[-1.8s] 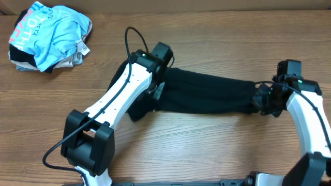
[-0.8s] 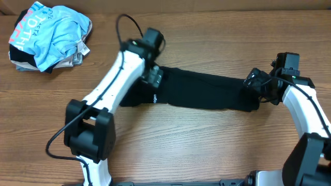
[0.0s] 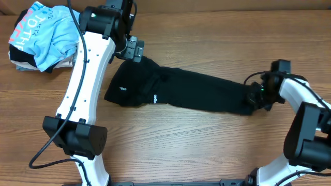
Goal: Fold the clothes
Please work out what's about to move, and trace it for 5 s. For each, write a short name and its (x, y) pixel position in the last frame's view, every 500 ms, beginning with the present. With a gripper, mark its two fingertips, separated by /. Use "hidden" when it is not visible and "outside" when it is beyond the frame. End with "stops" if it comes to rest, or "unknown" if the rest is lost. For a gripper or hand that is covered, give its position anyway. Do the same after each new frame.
black garment: (173, 87) (202, 91) (194, 91) (186, 91) (186, 91) (186, 91) (187, 92) (185, 91) (175, 88) (184, 88) (197, 89)
robot's left gripper: (107, 50)/(135, 56) (101, 52)/(129, 56) (101, 52)/(129, 56) (108, 52)/(135, 56) (131, 71)/(151, 78) (136, 81)/(152, 87) (137, 86)/(150, 91) (142, 95)/(142, 95) (130, 74)/(130, 74) (141, 58)/(141, 58) (210, 69)/(210, 69)
robot's right gripper: (248, 102)/(248, 103) (279, 93)/(279, 93) (226, 83)/(228, 84) (192, 87)/(216, 90) (219, 73)/(243, 82) (220, 70)/(241, 78) (221, 70)/(240, 77) (222, 72)/(240, 78) (224, 86)/(224, 86) (215, 98)/(215, 98) (217, 94)/(217, 94)

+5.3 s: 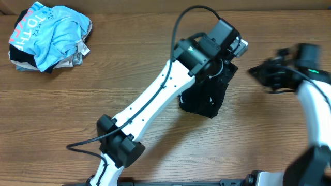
black garment: (205, 89) (200, 92) (200, 92) (200, 92) (200, 92) (200, 92) (200, 92) (205, 96) (209, 100) (209, 101) (204, 96)
robot's left gripper: (228, 74)/(228, 74) (221, 84)/(242, 99) (156, 18)/(185, 25) (145, 30)/(173, 37) (145, 30)/(172, 38) (147, 35)/(173, 43) (148, 37)/(173, 44) (148, 37)/(173, 44) (148, 38)/(173, 46) (158, 51)/(181, 60) (199, 92)/(213, 111)
robot's right gripper: (253, 70)/(253, 70) (286, 71)/(289, 76) (235, 70)/(247, 74) (200, 88)/(209, 86) (214, 108)/(214, 108) (205, 85)/(221, 84) (199, 85)/(207, 83) (204, 94)/(204, 94) (229, 110)/(229, 110) (229, 80)/(248, 89) (261, 64)/(279, 78)

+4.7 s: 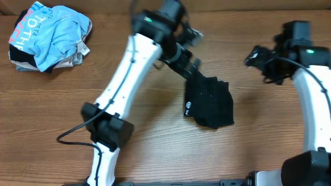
black garment: (208, 101) (201, 93) (193, 84) (190, 82) (187, 82) (185, 83) hidden hidden hidden hidden (37, 28)
robot's left gripper: (180, 64)/(200, 78) (194, 98)/(205, 118) (165, 77)/(178, 96) (163, 57)/(175, 78) (184, 76)/(195, 97) (182, 86)/(191, 103) (178, 85)/(178, 85) (134, 22)/(135, 22) outside (22, 23)/(23, 23) (46, 28)/(74, 30)
robot's right gripper: (248, 61)/(268, 73) (261, 64)/(280, 78) (261, 64)/(280, 78) (261, 64)/(280, 78) (261, 65)/(280, 79) (260, 66)/(280, 80) (260, 66)/(280, 80) (260, 65)/(280, 79) (260, 66)/(280, 79) (258, 64)/(277, 76) (255, 63)/(273, 75)

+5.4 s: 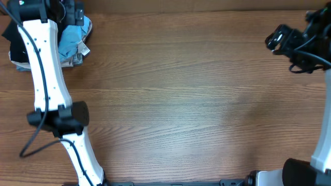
robot's left gripper: (48, 10)/(80, 12) outside/(83, 2) outside/(83, 2) outside/(83, 2) outside/(83, 2) outside/(83, 2) outside/(83, 2) (55, 22)/(89, 26) (66, 50)/(101, 55) (85, 100)/(115, 104) (85, 106)/(114, 107)
robot's right gripper: (269, 39)/(295, 55) (291, 36)/(322, 53) (279, 27)/(313, 41) (259, 67)/(287, 73) (245, 99)/(268, 103) (238, 104)/(261, 105) stops

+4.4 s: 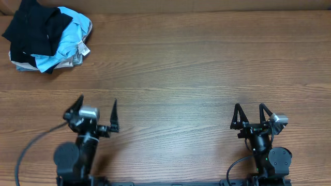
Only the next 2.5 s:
robot's left gripper: (84, 97)/(115, 102) (85, 105)/(114, 107) (86, 110)/(114, 109) stops

